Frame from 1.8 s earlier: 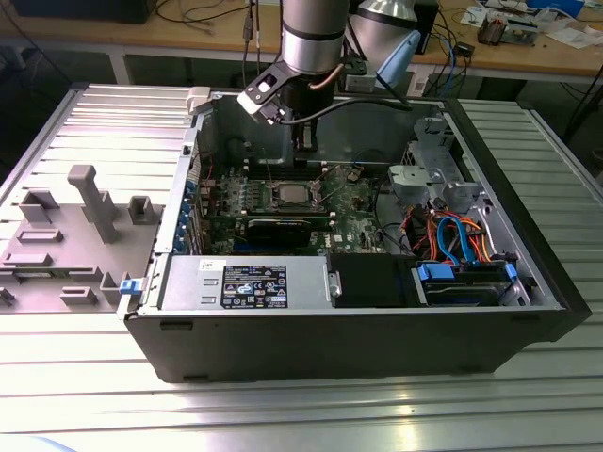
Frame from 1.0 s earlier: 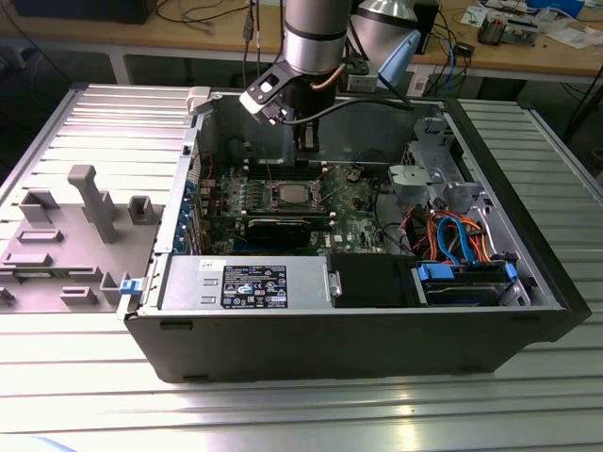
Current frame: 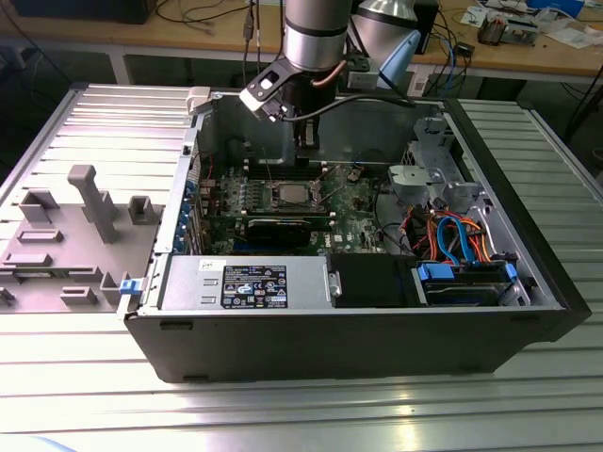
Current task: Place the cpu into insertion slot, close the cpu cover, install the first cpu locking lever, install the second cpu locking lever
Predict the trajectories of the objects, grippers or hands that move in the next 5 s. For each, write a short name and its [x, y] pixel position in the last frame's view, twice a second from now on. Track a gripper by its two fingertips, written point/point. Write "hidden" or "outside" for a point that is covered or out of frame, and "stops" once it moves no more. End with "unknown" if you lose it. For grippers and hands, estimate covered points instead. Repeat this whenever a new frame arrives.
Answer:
gripper: [301, 166]/[301, 166] [301, 166]/[301, 166] [303, 166]/[303, 166] [306, 166]/[306, 166] [308, 166]/[308, 166] [311, 166]/[311, 166] stops

